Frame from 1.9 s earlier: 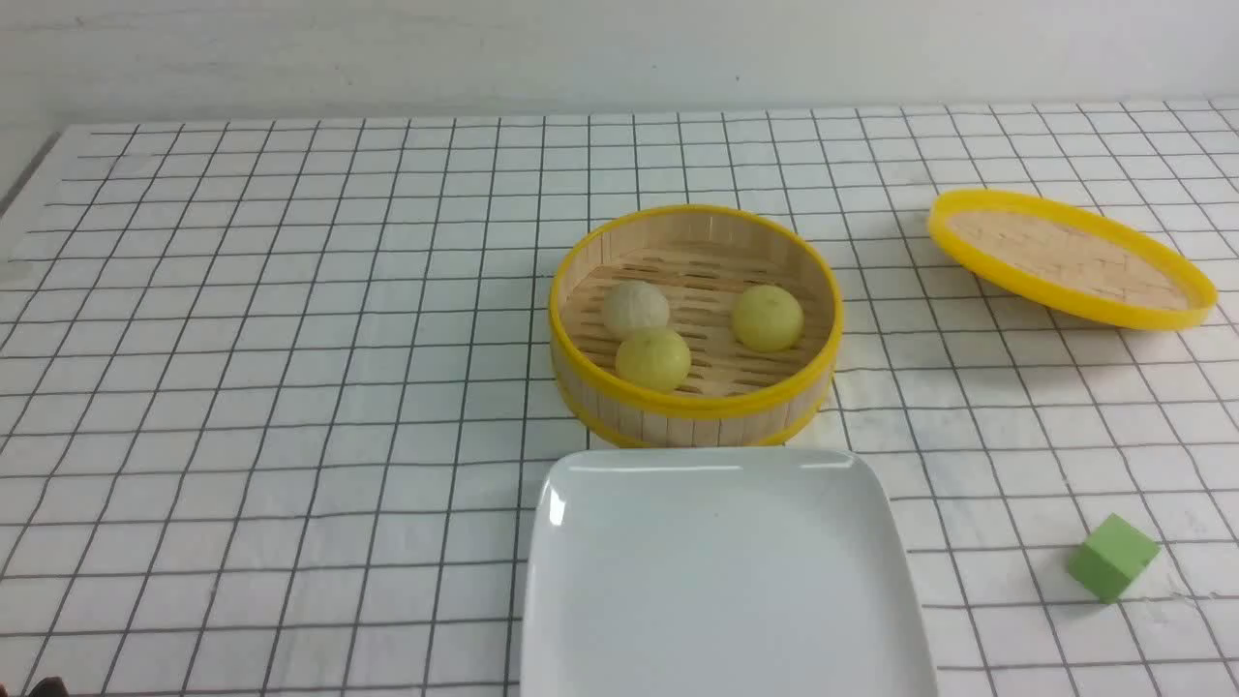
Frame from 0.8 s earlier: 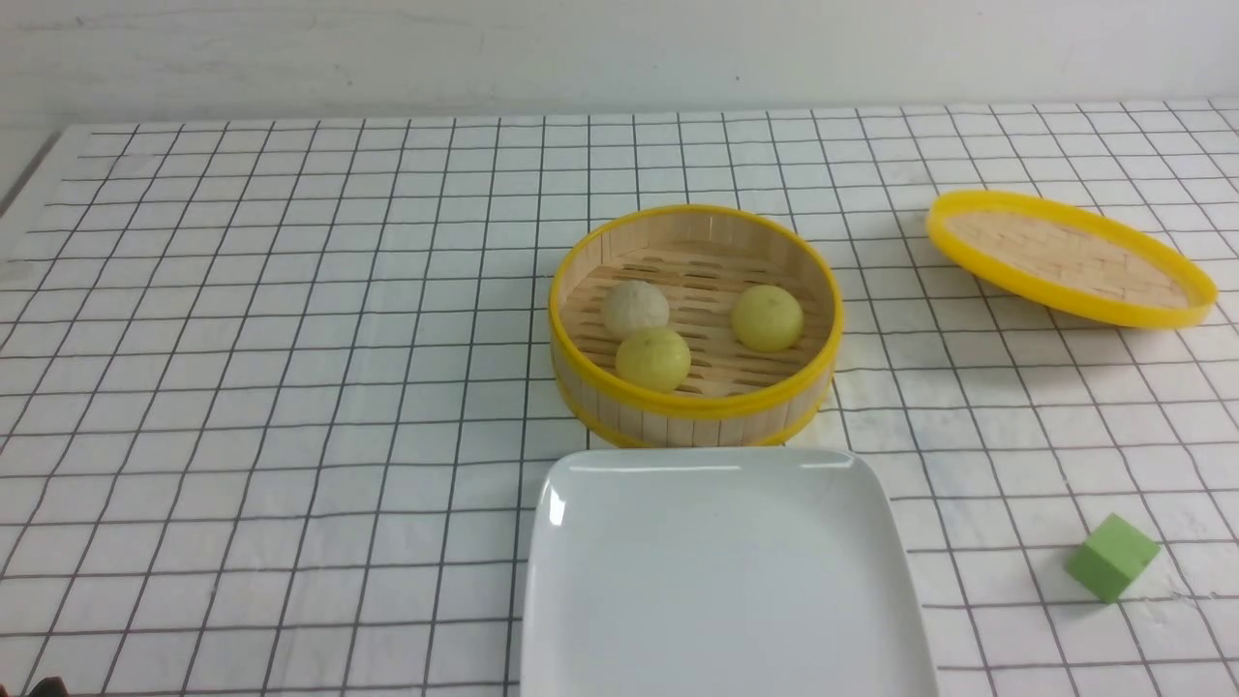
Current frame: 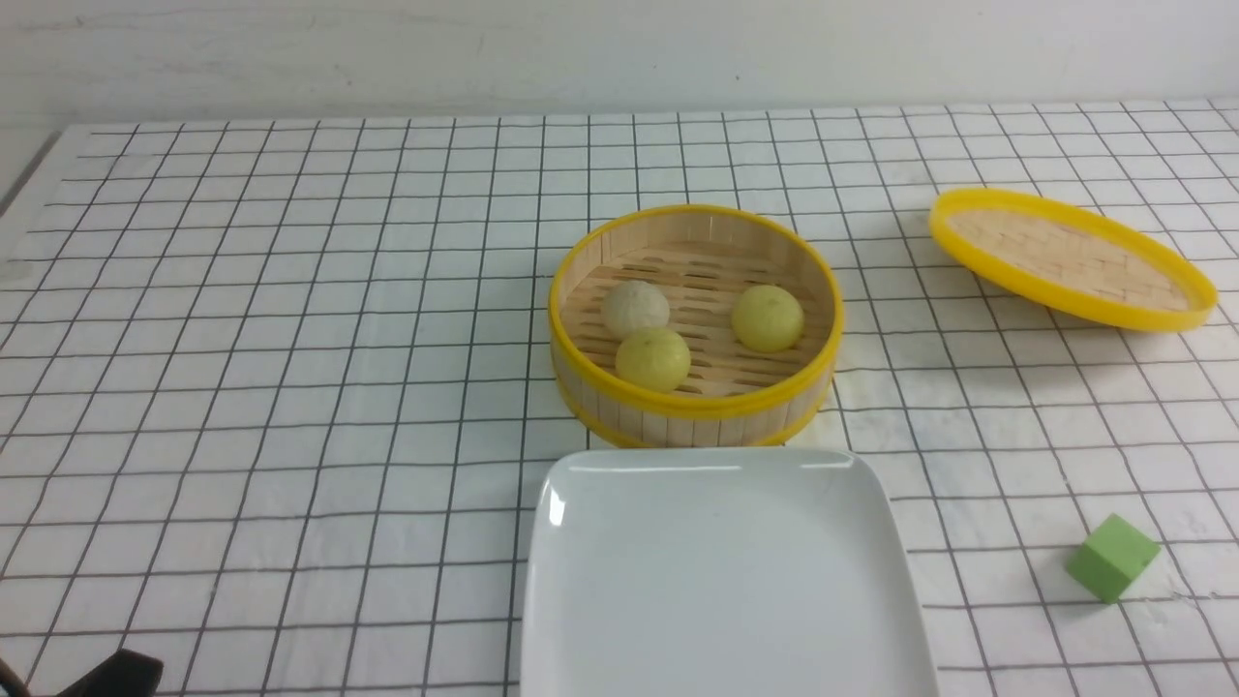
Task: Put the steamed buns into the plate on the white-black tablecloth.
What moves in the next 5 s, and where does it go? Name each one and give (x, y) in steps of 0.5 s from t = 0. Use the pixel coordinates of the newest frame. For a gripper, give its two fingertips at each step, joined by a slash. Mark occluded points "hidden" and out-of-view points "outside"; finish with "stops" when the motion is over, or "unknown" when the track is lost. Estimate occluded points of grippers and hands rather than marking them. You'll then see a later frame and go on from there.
yellow steamed bun: (767, 318) (767, 318) (767, 318) (767, 318) (771, 314) (793, 348) (807, 575) stops
robot's left gripper: outside/(136, 671) (75, 678)/(78, 676) outside outside outside outside outside outside outside (451, 479)/(456, 478) (614, 353)/(668, 350)
robot's right gripper: outside outside (1052, 561)/(1058, 562) (805, 398)/(839, 390) (736, 302)/(784, 285) (811, 243)/(815, 242) (783, 545)/(799, 536) (796, 536)/(863, 494) (1100, 628)/(1101, 627) (1179, 695)/(1179, 695) (1178, 693)/(1180, 692)

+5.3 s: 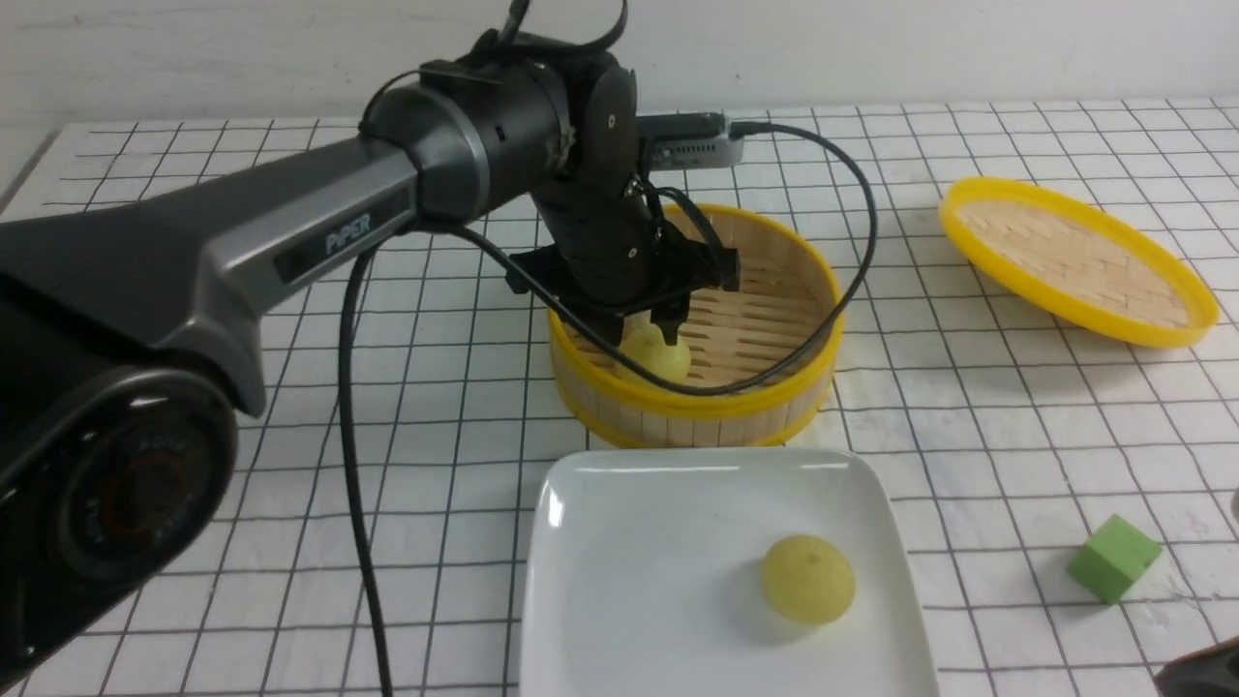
yellow steamed bun: (652, 358) (645, 343) (624, 449) (615, 526) (621, 552) stops
white steamed bun: hidden hidden hidden hidden hidden (635, 311) (637, 316) (671, 426) (693, 597) (695, 646) (688, 652)
robot's left gripper: (624, 330)/(674, 331) (647, 315)/(650, 315) (532, 156)/(536, 156) (619, 515)/(636, 518) (594, 403)/(677, 417) (588, 282)/(650, 283) (640, 319)/(645, 319) (678, 245)/(683, 246) (668, 613)/(694, 623) (675, 569)/(752, 595) (720, 473)/(732, 477)
robot's right gripper: (1178, 693)/(1180, 692) (1176, 692)/(1179, 689) (1172, 688)/(1176, 684) (1171, 688)/(1176, 683) (1170, 689)/(1177, 682) (1170, 692)/(1180, 683) outside/(1187, 689) outside outside/(1204, 695) outside outside

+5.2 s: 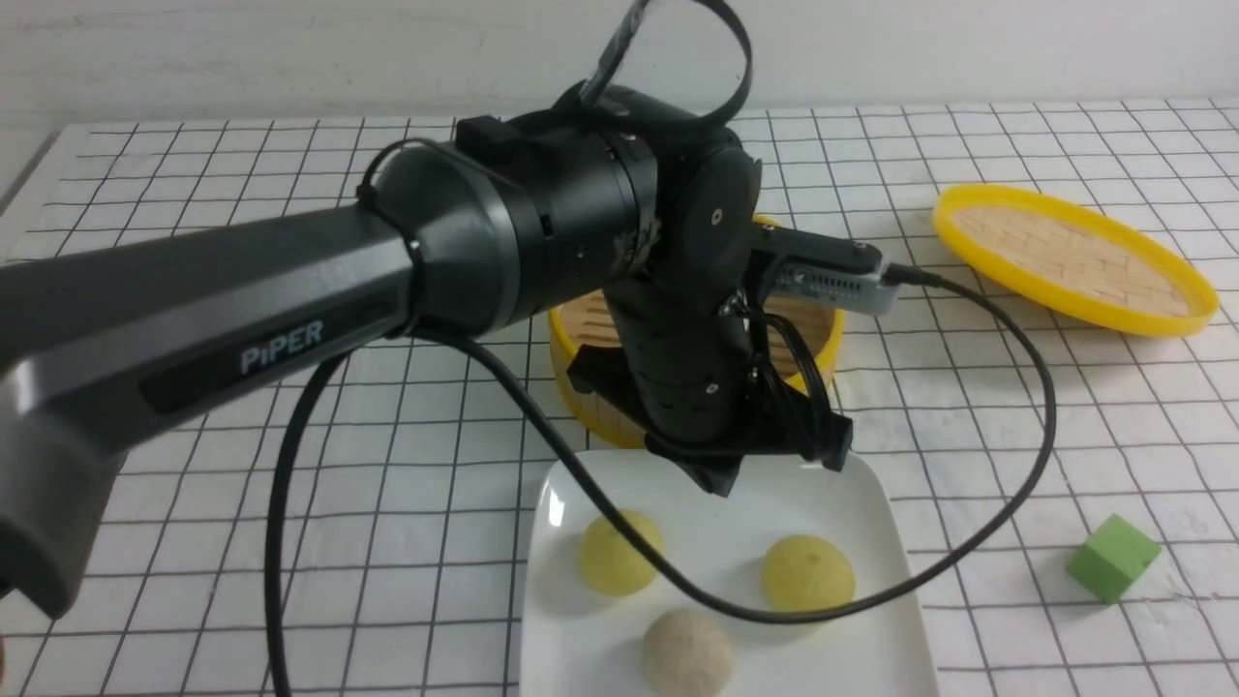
robot's left gripper: (724, 475)/(724, 475) (723, 475)/(724, 476) (722, 475)/(723, 475) (719, 472)/(721, 472) (511, 249)/(514, 250) (110, 364)/(113, 365) (258, 518)/(262, 519) (242, 553)/(249, 555) (50, 650)/(60, 650) outside outside

